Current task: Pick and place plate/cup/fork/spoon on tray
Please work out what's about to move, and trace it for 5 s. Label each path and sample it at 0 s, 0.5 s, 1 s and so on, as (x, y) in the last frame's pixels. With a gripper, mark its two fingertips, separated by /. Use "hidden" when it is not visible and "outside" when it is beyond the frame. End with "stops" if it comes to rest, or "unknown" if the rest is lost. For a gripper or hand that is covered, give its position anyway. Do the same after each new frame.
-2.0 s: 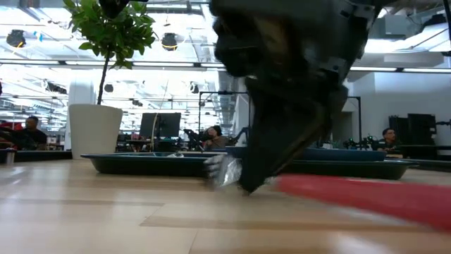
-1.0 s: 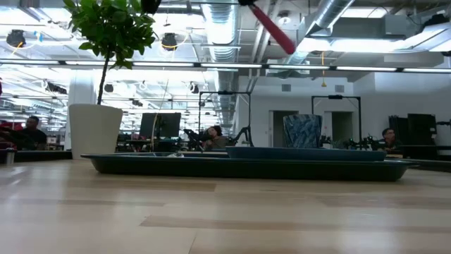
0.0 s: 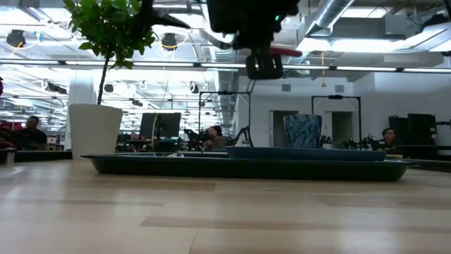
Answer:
fork with pink handle: (254, 47) (250, 47) (249, 46) (248, 46) (248, 43) (250, 42) (251, 41) (239, 71) (220, 93) (197, 92) (185, 81)
robot's left gripper: (190, 26)/(200, 4) (187, 45)/(199, 26) (206, 54)/(217, 35) (210, 46)/(215, 38) (213, 40)/(214, 39) (213, 39)/(213, 39) (215, 38)/(215, 38) (205, 59)/(205, 59) (190, 77)/(190, 77) (168, 76)/(168, 76) (162, 43)/(162, 43)
robot's right gripper: (238, 46)/(238, 46) (236, 48)/(236, 48) (235, 44)/(235, 44) (235, 44)/(235, 44) (234, 45)/(234, 45) (233, 49)/(232, 43) (230, 56)/(233, 34) (226, 51)/(234, 28) (185, 54)/(205, 52) (165, 10)/(182, 46) (170, 33)/(188, 56)

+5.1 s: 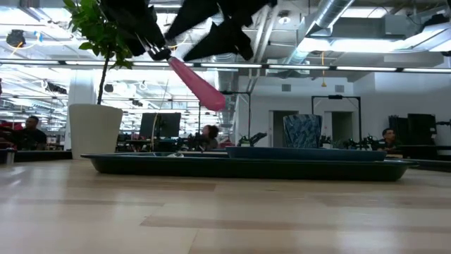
fork with pink handle: (186, 75) (198, 63) (201, 63) (188, 73) (181, 109) (185, 133) (186, 143) (189, 151) (192, 157) stops
robot's left gripper: (161, 44)/(161, 44) (170, 35)/(170, 35) (173, 31)/(173, 31) (182, 24)/(181, 12) outside outside outside outside outside outside outside
robot's right gripper: (168, 38)/(187, 60) (167, 38)/(185, 61) (172, 44)/(173, 46) (170, 49)/(170, 50) (193, 95)/(193, 95) (185, 124)/(185, 124) (191, 136)/(194, 139) (193, 140)/(197, 143) (192, 132)/(205, 141) (238, 22)/(242, 36) outside

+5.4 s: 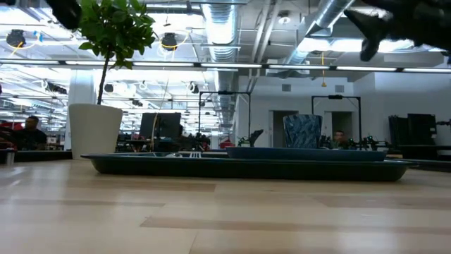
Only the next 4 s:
robot's left gripper: outside (83, 24)/outside (95, 43)/(70, 25) (98, 45)/(74, 28) stops
robot's right gripper: outside/(343, 10) (349, 35)/(342, 50) (343, 91)/(341, 100) (342, 95)/(341, 102) stops

